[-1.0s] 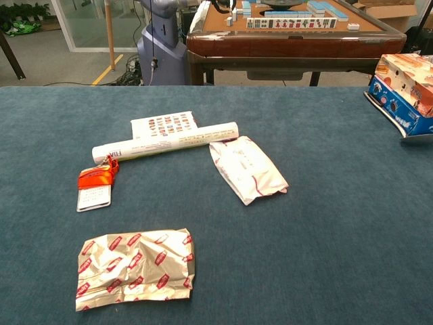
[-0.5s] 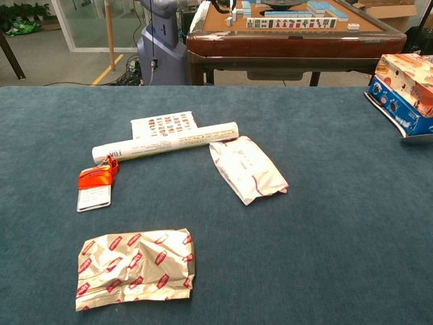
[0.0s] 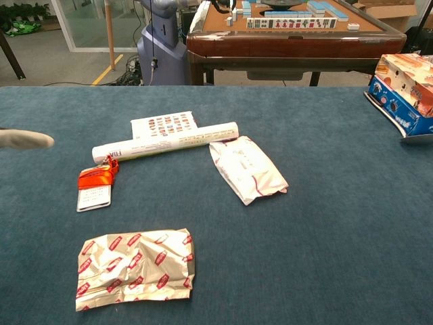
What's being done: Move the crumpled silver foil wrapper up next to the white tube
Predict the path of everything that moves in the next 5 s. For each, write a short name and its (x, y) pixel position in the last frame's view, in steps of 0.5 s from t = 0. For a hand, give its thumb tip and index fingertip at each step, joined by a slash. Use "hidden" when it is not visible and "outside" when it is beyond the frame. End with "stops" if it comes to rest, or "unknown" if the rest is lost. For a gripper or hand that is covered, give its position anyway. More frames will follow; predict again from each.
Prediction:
crumpled foil wrapper with red logos: (135, 268) (135, 268) (135, 268) (136, 268) (141, 258) (161, 244) (176, 235) (176, 231) (178, 220) (177, 213) (177, 213)
five-fingered robot hand: (0, 247)/(53, 142) (67, 283)/(135, 171) (105, 277)/(166, 181) (119, 274)/(176, 187) (127, 261)/(182, 179) (147, 243)/(200, 166) (164, 225)/(212, 150) (171, 211)/(213, 139) (177, 194)/(213, 125) (179, 184)/(213, 116) (185, 205)/(225, 128)

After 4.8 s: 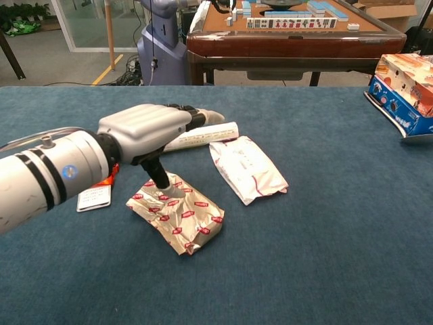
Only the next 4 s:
crumpled foil wrapper with red logos: (177, 213) (177, 213) (177, 213) (174, 204) (169, 192) (164, 182) stops
five-fingered robot hand: (184, 194)/(223, 118) (187, 220)/(227, 142) (194, 237)/(231, 159) (189, 226)/(221, 152) (180, 214)/(209, 143) (160, 203)/(190, 133) (109, 195)/(149, 120) (18, 166)/(38, 89) outside

